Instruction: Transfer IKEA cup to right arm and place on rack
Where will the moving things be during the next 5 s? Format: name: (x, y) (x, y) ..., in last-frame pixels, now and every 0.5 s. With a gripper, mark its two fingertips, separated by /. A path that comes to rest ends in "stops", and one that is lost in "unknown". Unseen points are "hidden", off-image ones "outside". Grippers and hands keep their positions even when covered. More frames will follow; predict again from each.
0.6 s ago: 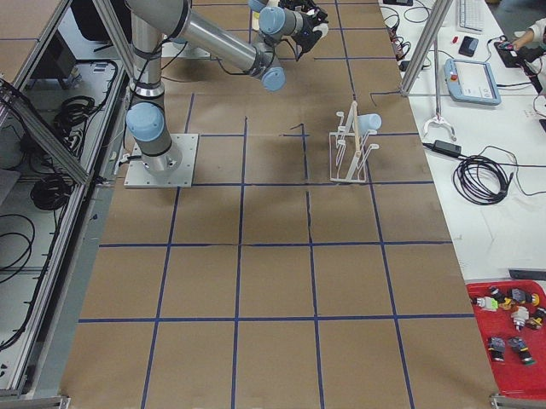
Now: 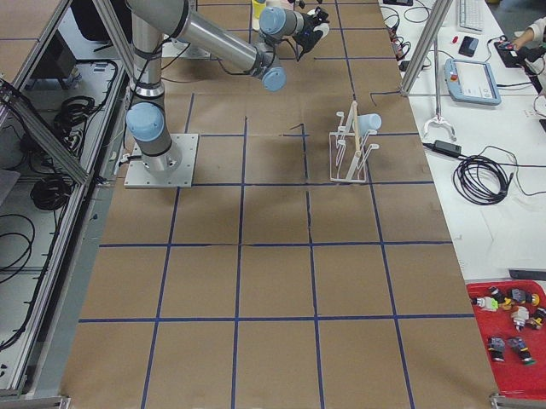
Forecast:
white cup: (321, 30) (336, 42) (352, 54) (366, 71) (378, 96) (388, 117) (384, 127) (381, 137) (377, 144) (373, 150) (370, 153)
robot's left gripper: (322, 4)/(306, 8) outside/(326, 1) outside/(347, 4) (324, 1)/(324, 10) outside outside outside stops
robot's right gripper: (328, 22)/(317, 36) (340, 29)/(330, 43) (356, 44)/(350, 63) (368, 57)/(368, 77) (381, 79)/(385, 95) (392, 107)/(397, 121) (397, 122)/(402, 136) (390, 129)/(393, 143) (382, 133)/(386, 147) (380, 129)/(385, 148) (383, 120)/(388, 140)

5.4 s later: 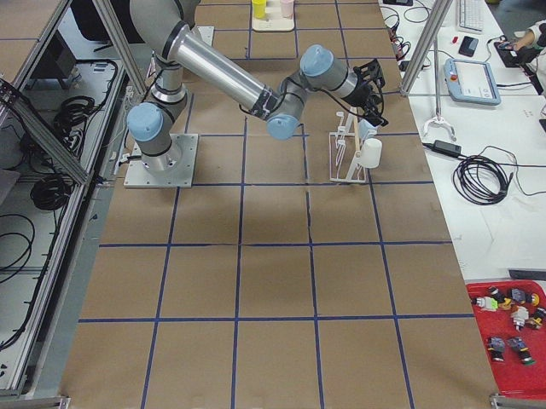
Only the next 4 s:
robot's right gripper: (382, 105)/(387, 125) (360, 87)/(365, 108) (325, 69)/(327, 91) (305, 54)/(305, 76) (288, 57)/(287, 76) (287, 64)/(285, 80) (291, 65)/(289, 82) stops

